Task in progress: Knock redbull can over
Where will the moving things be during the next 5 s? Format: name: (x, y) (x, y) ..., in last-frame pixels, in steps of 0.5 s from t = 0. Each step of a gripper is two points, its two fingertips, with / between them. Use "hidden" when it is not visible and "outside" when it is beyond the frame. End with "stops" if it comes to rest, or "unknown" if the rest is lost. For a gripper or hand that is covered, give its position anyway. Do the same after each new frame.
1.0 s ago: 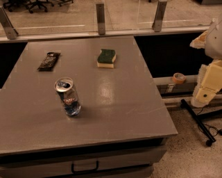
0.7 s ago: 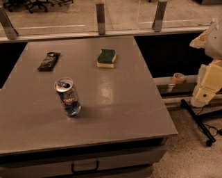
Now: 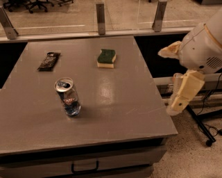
silver and blue Red Bull can: (68, 97) (68, 97) (68, 97) (68, 97) (68, 97) (68, 97) (68, 97) (65, 90) (60, 80) (63, 78) (70, 83)
robot gripper: (171, 112)/(159, 53) (143, 119)/(132, 63) (131, 121)/(122, 65) (122, 120)/(114, 64) (98, 120)/(96, 66) (78, 119)/(79, 69) (64, 117)/(64, 75) (57, 103)/(61, 79) (56, 90)/(55, 73) (62, 88)/(61, 72) (71, 93)/(71, 77)

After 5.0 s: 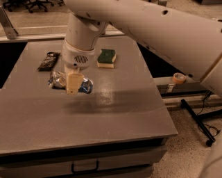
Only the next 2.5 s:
silver and blue Red Bull can: (70, 83) (80, 86) (82, 89) (82, 91) (82, 94) (83, 107)
robot gripper: (71, 93)/(71, 77) (80, 97)/(79, 81) (84, 101)/(82, 81) (85, 105)/(83, 79) (87, 110)/(84, 77) (97, 105)/(95, 75)

